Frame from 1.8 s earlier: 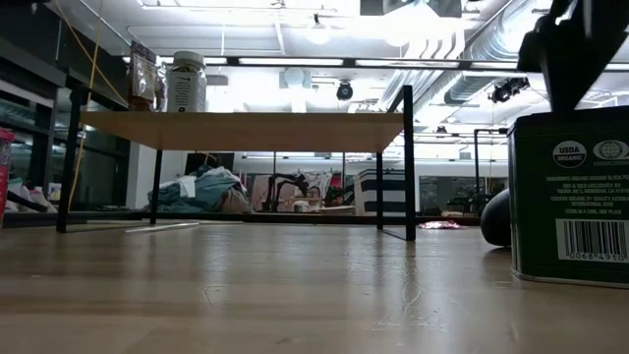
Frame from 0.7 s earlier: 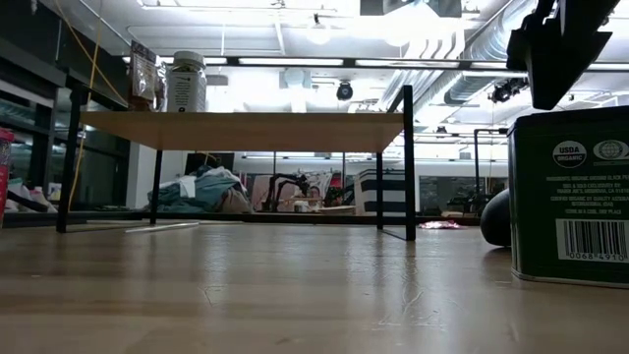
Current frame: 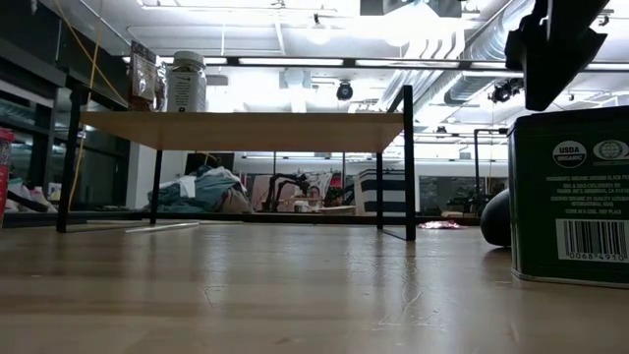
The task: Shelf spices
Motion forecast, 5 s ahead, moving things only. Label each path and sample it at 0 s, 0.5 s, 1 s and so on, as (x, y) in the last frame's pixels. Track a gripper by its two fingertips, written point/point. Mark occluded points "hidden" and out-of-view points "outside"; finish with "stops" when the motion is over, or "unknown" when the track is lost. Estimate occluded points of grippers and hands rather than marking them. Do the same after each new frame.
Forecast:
yellow spice jar with black lid: hidden hidden hidden hidden hidden hidden hidden (235, 1) (239, 48) (252, 72) (251, 80)
robot's left gripper: outside outside outside outside outside outside outside outside (245, 33)/(257, 25) (255, 54)/(267, 49) (250, 57)/(272, 48)
robot's right gripper: (556, 50)/(533, 111) (544, 54)/(525, 111) (543, 54)/(525, 111) (510, 65)/(502, 114) (488, 77)/(482, 120) (500, 78)/(490, 120) (507, 79)/(499, 122) (466, 86)/(471, 120) (393, 98)/(415, 119) (376, 99)/(399, 116) (377, 99)/(399, 116)

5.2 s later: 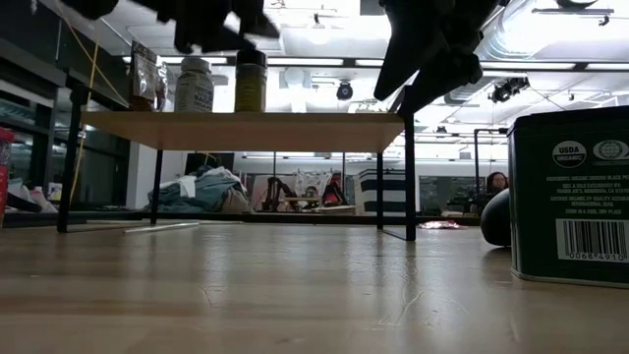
robot's left gripper: (257, 28)/(279, 16) outside outside outside outside outside outside outside outside outside outside
robot's right gripper: (377, 100)/(399, 116) (349, 74)/(372, 95) (275, 73)/(275, 73) (253, 79)/(253, 79) outside outside outside/(530, 25) outside/(544, 22) outside/(586, 62) (615, 117)/(563, 142) (573, 152)/(544, 163)

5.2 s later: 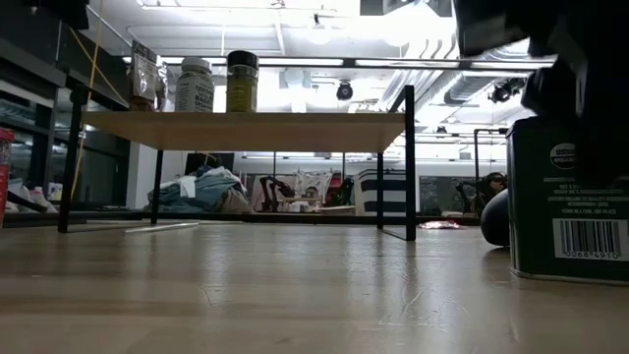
green black pepper tin: (575, 198) (586, 185) (594, 173) (583, 167) (573, 161) (569, 160) hidden hidden (294, 42) (313, 94) (312, 100)
yellow spice jar with black lid: (242, 84) (242, 84) (243, 84) (247, 84) (252, 84) (278, 82) (285, 82) stops
robot's left gripper: (79, 1)/outside (192, 5)/outside (216, 9)/(212, 0) (216, 58)/(216, 58) (234, 79)/(234, 79) (259, 75)/(259, 75) (227, 28)/(227, 28) outside outside stops
robot's right gripper: (592, 190)/(563, 198) (607, 191)/(594, 196) (620, 171)/(605, 181) (608, 162)/(598, 176) (586, 154)/(582, 170) (579, 153)/(576, 168) outside/(388, 5) outside (304, 57)/(314, 63) (307, 89)/(317, 95) (294, 88)/(316, 100)

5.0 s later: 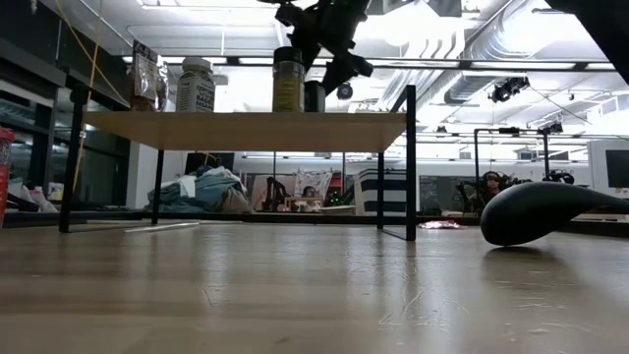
green black pepper tin: (312, 100) (311, 100) (295, 100) (279, 99) (261, 98) (261, 98) (261, 98) (256, 98) (252, 96) stops
robot's left gripper: outside outside outside outside outside outside outside outside outside outside (281, 26)/(282, 26)
robot's right gripper: (294, 88)/(316, 100) (332, 58)/(344, 62) (345, 101)/(345, 101) (291, 88)/(291, 88) (292, 49)/(292, 49) (281, 92)/(281, 92) (267, 106)/(267, 106) (257, 94)/(257, 94) (292, 56)/(292, 56) (354, 16)/(354, 16) (364, 10)/(364, 10)

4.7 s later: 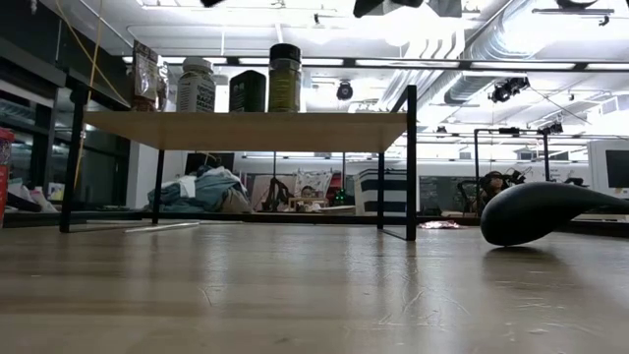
yellow spice jar with black lid: (284, 80) (284, 80) (285, 82) (286, 83) (288, 84) (311, 82) (334, 78) stops
robot's left gripper: outside (282, 37)/(282, 37) (288, 62)/(288, 62) (277, 1)/(277, 1) (269, 55)/(269, 55) (294, 58)/(294, 58) (297, 49)/(297, 49) outside (17, 38)/outside outside outside
robot's right gripper: (357, 16)/(357, 16) (369, 5)/(369, 5) (372, 0)/(372, 0) (374, 1)/(374, 1) stops

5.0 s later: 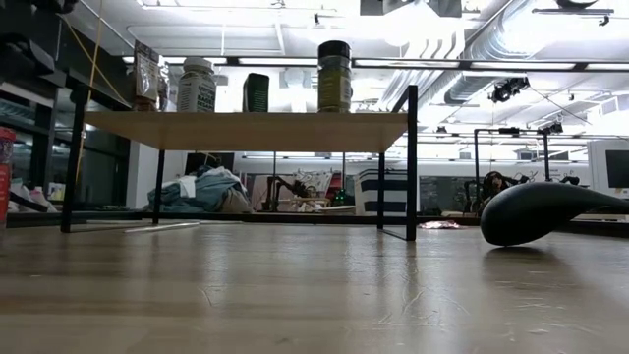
spice container with red lid: (3, 179) (11, 194) (20, 209) (8, 215) (4, 217) (4, 217) (4, 217) (19, 218) (35, 219) (53, 219) (83, 220)
robot's left gripper: outside outside (36, 105)/outside (21, 100)/outside outside outside (30, 139)/(30, 139) outside outside (74, 182)/(74, 182) (156, 174)/(156, 174)

